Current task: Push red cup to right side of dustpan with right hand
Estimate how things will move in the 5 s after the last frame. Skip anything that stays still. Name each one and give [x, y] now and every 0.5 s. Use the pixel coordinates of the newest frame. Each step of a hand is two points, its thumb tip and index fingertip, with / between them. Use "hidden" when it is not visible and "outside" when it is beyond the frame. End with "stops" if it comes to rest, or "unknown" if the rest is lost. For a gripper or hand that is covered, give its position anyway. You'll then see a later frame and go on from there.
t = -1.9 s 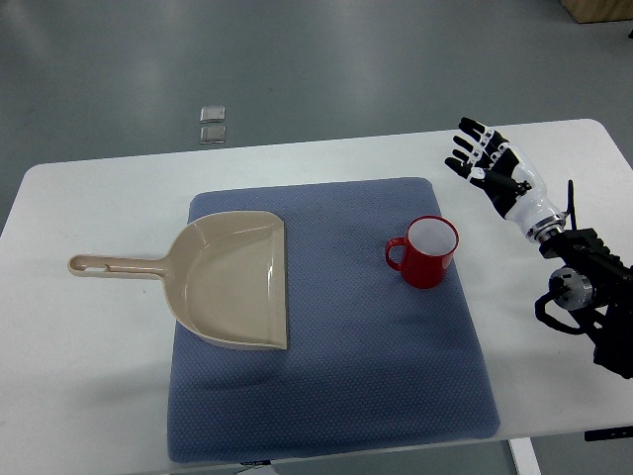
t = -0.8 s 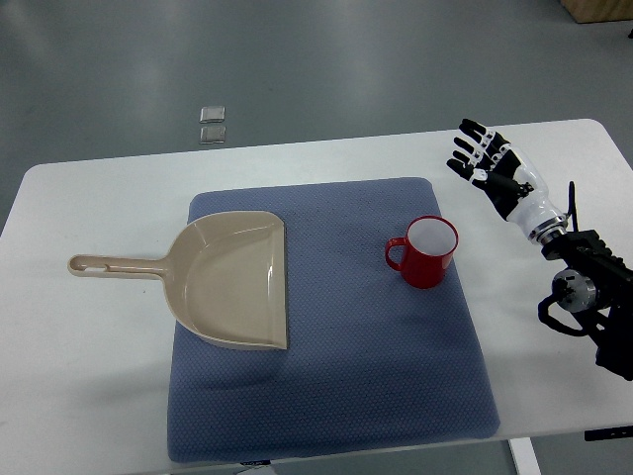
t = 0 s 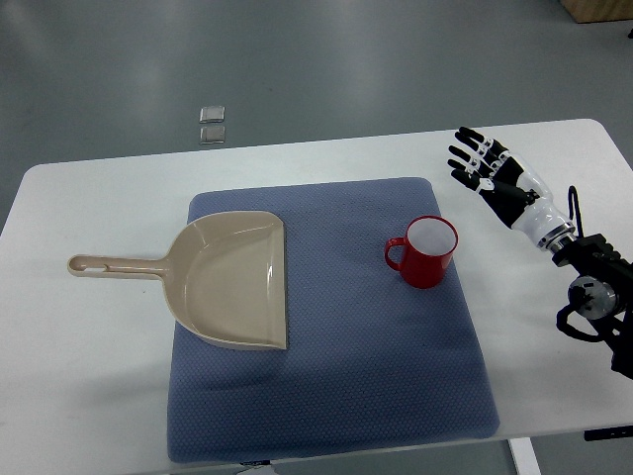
right robot hand: [479, 189]/[459, 129] [487, 202]/[468, 144] [465, 212]/[458, 161] [466, 220]/[464, 173] [471, 230]/[467, 181] [465, 241]/[457, 190] [458, 252]/[444, 199] [448, 260]/[431, 206] [439, 255]/[427, 202] [428, 256]/[421, 203] [425, 258]/[419, 205]

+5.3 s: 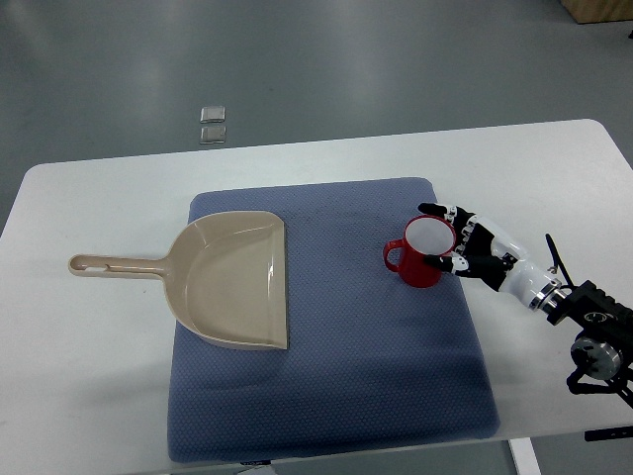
red cup: [423, 251] [423, 251] [418, 254] [412, 255] [407, 256] [398, 259] [386, 263] [377, 268] [350, 276] [329, 289] [309, 302]
right robot hand: [423, 259]/[418, 207] [414, 261]/[411, 209] [407, 263]/[404, 211] [400, 263]/[397, 214] [395, 262]/[392, 216] [387, 265]/[383, 217] [376, 268]/[370, 220] [368, 276]/[361, 225] [344, 283]/[334, 231] [322, 297]/[311, 243] [300, 312]/[288, 255]

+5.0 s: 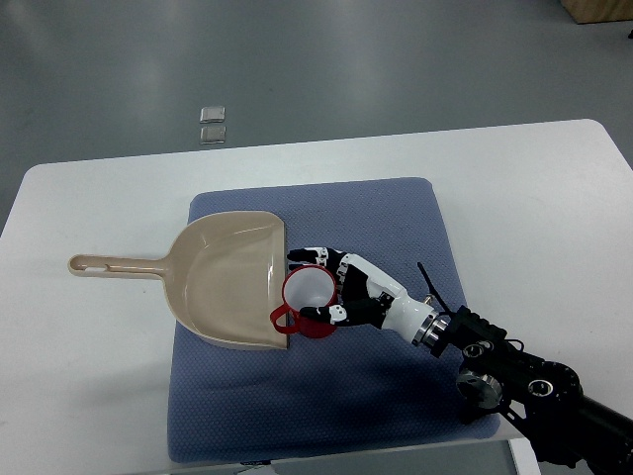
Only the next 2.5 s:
right robot hand: [300, 312]/[288, 255] [304, 312]/[292, 254] [314, 311]/[300, 251] [319, 310]/[304, 248] [359, 272]/[349, 214] [412, 209]/[419, 156]

